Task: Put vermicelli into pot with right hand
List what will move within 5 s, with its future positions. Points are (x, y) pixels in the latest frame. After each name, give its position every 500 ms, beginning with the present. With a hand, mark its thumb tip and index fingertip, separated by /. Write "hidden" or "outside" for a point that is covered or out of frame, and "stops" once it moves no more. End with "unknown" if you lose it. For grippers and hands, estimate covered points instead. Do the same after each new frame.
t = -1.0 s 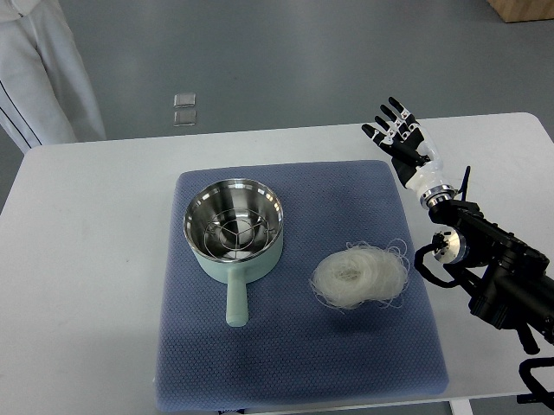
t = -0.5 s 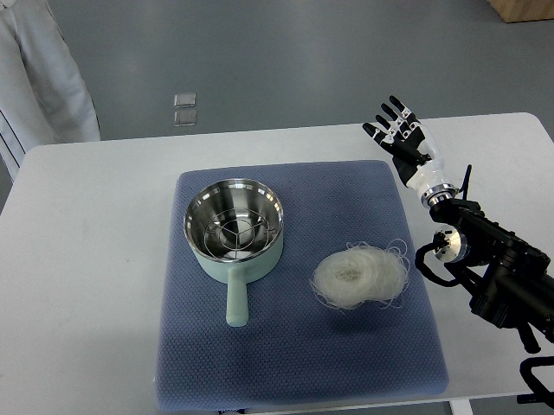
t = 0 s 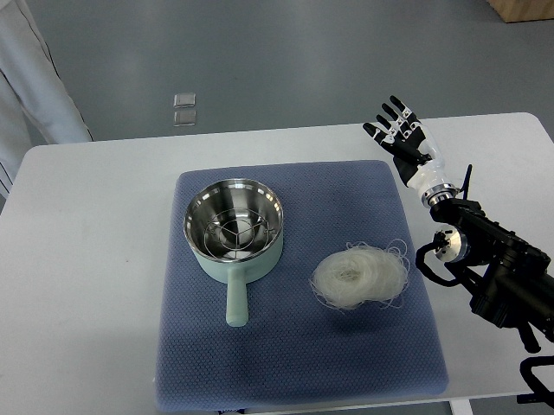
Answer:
white vermicelli bundle: (360, 276) (360, 276) (360, 276) (360, 276) (359, 276) (359, 276) (357, 277) (356, 272) (350, 234) (321, 165) (255, 174)
right robot hand: (364, 126)/(392, 97) (371, 110)/(399, 78) (366, 158)/(364, 91) (403, 253)/(344, 199) (394, 271)/(335, 222) (385, 289)/(326, 245) (375, 303)/(318, 266) (360, 287)/(327, 268) (345, 243)/(322, 224) (316, 173)/(295, 151) (249, 181)/(228, 158)

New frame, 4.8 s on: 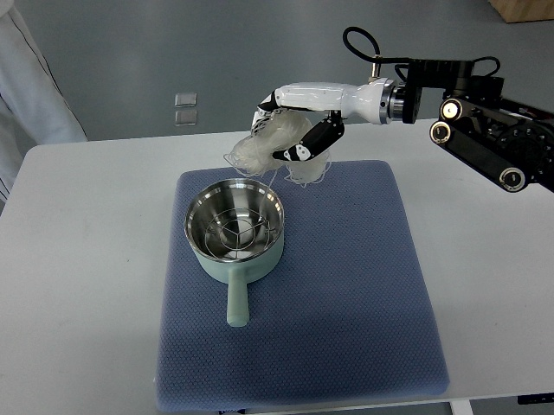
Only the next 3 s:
white vermicelli bundle: (279, 147) (220, 214) (224, 223) (226, 228) stops
right robot hand: (274, 155)/(253, 132) (213, 219)/(191, 195) (227, 225)/(185, 182) (261, 206)/(223, 154) (323, 150)/(324, 105) (366, 113)/(391, 78) (378, 106)/(404, 83)

